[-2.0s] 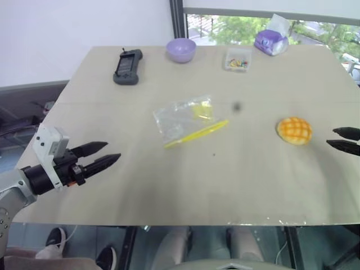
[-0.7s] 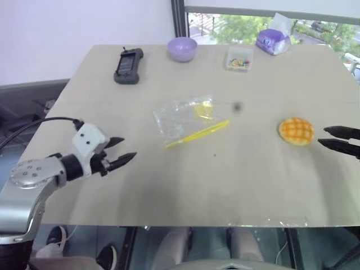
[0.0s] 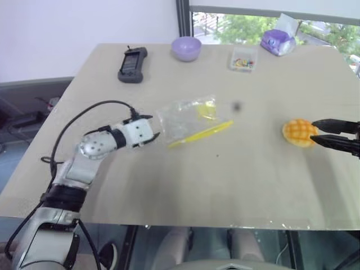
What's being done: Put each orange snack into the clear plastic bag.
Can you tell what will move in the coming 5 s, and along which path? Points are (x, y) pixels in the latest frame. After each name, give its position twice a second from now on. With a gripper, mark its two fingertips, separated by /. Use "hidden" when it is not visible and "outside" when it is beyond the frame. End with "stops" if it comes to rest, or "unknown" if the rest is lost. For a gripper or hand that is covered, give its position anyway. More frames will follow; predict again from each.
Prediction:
clear zip bag with yellow strip: (191, 120) (197, 118) (205, 115) (211, 116) (214, 112) (214, 109) (209, 107) (201, 110) (200, 111) (209, 103) (204, 109)
left gripper: (153, 116)/(160, 133) (169, 113)/(170, 129) (177, 119)/(177, 124) (186, 124)/(186, 126) (191, 117)/(191, 118) (196, 113)/(196, 114) (196, 113)/(196, 114) (193, 107)/(199, 128) (202, 107)/(208, 128) (202, 107)/(209, 128) (205, 106)/(211, 125)
right gripper: (312, 123)/(309, 137) (310, 123)/(308, 136) (310, 123)/(307, 136) (298, 121)/(294, 134) (259, 117)/(254, 131) (240, 112)/(237, 126) (235, 113)/(236, 118) (232, 110)/(232, 113) (229, 103)/(229, 106) (235, 97)/(235, 100) (228, 103)/(229, 106)

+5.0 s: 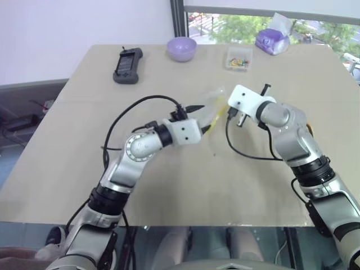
clear zip bag with yellow strip: (204, 109) (200, 108) (200, 108) (202, 105) (210, 109) stops
left gripper: (205, 106)/(211, 125) (208, 111)/(214, 130) (207, 116)/(210, 125) (206, 119)/(207, 121) (200, 109)/(201, 111) (197, 109)/(198, 111) (196, 110)/(197, 112) (197, 111)/(198, 114) (199, 114)/(200, 116) stops
right gripper: (228, 103)/(229, 106) (226, 101)/(227, 104) (226, 101)/(227, 104) (226, 102)/(227, 105) (233, 99)/(224, 114) (234, 92)/(223, 104) (220, 101)/(211, 110) (217, 103)/(206, 112) (205, 105)/(204, 107) (220, 103)/(219, 105) (218, 110)/(217, 111)

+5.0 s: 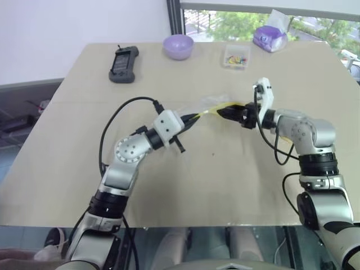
clear zip bag with yellow strip: (209, 106) (205, 106) (204, 108) (204, 104) (205, 94) (206, 88) (210, 94) (214, 101) stops
round orange waffle-pattern bun: (294, 129) (293, 128) (293, 128) (293, 128) (293, 128) (293, 128) (295, 129) (298, 130) (294, 131) (291, 133) (289, 135)
right gripper: (218, 110)/(217, 111) (220, 102)/(212, 114) (216, 109)/(214, 114) (217, 104)/(216, 112) (222, 83)/(220, 105) (228, 69)/(223, 100) (253, 84)/(242, 110) (278, 100)/(262, 120) (290, 117)/(278, 124) (294, 125)/(282, 128) (293, 125)/(278, 132)

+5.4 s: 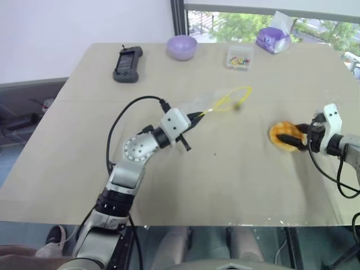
clear zip bag with yellow strip: (215, 101) (215, 103) (215, 104) (215, 103) (214, 103) (215, 107) (217, 112) (215, 109) (222, 107) (226, 109) (226, 109)
round orange waffle-pattern bun: (287, 136) (284, 141) (281, 134) (262, 109) (241, 108) (235, 111) (230, 113) (223, 107) (223, 109) (225, 112) (226, 112)
left gripper: (203, 112)/(204, 114) (204, 113)/(205, 115) (203, 113)/(204, 115) (203, 113)/(204, 115) (205, 114)/(206, 116) (211, 119)/(212, 121) (218, 124)/(218, 126) (222, 121)/(222, 123) (220, 115)/(221, 118) stops
right gripper: (292, 125)/(276, 136) (288, 132)/(274, 144) (280, 130)/(276, 133) (261, 103)/(257, 109) (241, 103)/(236, 109) (235, 105)/(231, 111) (228, 107)/(225, 113) (226, 100)/(219, 108) (239, 97)/(230, 110) (265, 104)/(258, 123) (258, 96)/(255, 114)

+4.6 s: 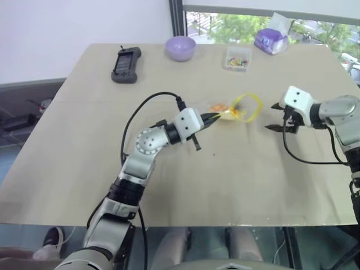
clear zip bag with yellow strip: (226, 109) (225, 109) (228, 103) (236, 102) (237, 113) (235, 118) (232, 117) (232, 117) (231, 117) (233, 117) (234, 119)
round orange waffle-pattern bun: (226, 112) (225, 112) (231, 105) (238, 104) (238, 113) (238, 119) (236, 118) (236, 117) (236, 117) (237, 118) (237, 120)
left gripper: (219, 114)/(220, 116) (219, 114)/(220, 116) (216, 101)/(217, 103) (213, 97)/(214, 100) (215, 113)/(216, 115) (217, 118)/(218, 120) stops
right gripper: (271, 107)/(265, 127) (255, 98)/(253, 112) (255, 89)/(255, 93) (261, 89)/(261, 93) (254, 107)/(253, 114) (236, 107)/(233, 120) (222, 110)/(220, 123) (222, 114)/(221, 118) (221, 113)/(220, 117) (219, 113)/(219, 119) (217, 113)/(217, 120)

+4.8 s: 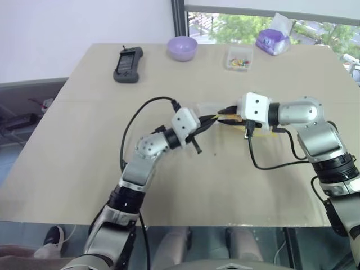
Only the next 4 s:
clear zip bag with yellow strip: (234, 119) (234, 119) (232, 118) (227, 115) (226, 108) (229, 91) (231, 97) (231, 131) (232, 138)
round orange waffle-pattern bun: (237, 119) (237, 120) (235, 119) (230, 117) (227, 111) (230, 96) (234, 102) (234, 129) (235, 131)
left gripper: (217, 115)/(218, 118) (217, 115)/(218, 118) (213, 116)/(214, 118) (204, 115)/(205, 117) (201, 102)/(202, 105) (202, 75)/(203, 78) (203, 86)/(205, 90) (189, 133)/(193, 142) (151, 142)/(160, 154)
right gripper: (217, 113)/(217, 120) (218, 113)/(218, 119) (224, 114)/(224, 118) (243, 117)/(242, 121) (258, 108)/(257, 112) (265, 77)/(263, 82) (269, 82)/(267, 89) (277, 130)/(274, 142) (307, 139)/(300, 154)

